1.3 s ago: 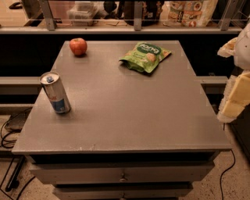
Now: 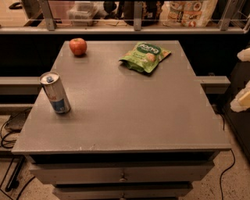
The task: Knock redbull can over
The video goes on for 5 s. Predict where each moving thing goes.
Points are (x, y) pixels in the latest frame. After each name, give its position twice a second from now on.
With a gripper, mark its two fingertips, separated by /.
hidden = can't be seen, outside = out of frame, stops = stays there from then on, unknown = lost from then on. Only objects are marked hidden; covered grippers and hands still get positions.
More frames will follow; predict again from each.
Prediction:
white robot gripper with yellow fingers: (232, 106)/(239, 55) (230, 93)/(235, 48) (227, 91)/(231, 46) (214, 94)/(218, 48) (186, 95)/(194, 48) (162, 96)/(173, 47) (147, 95)/(162, 45) (123, 94)/(141, 42) (96, 96)/(115, 43) (77, 100)/(94, 47) (60, 104)/(77, 51)

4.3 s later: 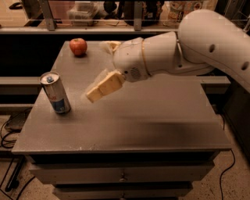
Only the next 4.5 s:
silver and blue Red Bull can: (55, 93) (55, 93) (55, 93) (55, 93) (54, 94) (59, 92) (74, 84) (92, 72) (101, 72) (101, 75)
white robot gripper with yellow fingers: (82, 98)/(100, 45) (66, 103)/(83, 49) (54, 106)/(70, 54) (44, 106)/(58, 62) (32, 99)/(41, 75) (39, 92)/(46, 76) (55, 83)/(60, 69) (74, 75)/(78, 60) (84, 77)/(85, 61) (85, 82)/(86, 66)

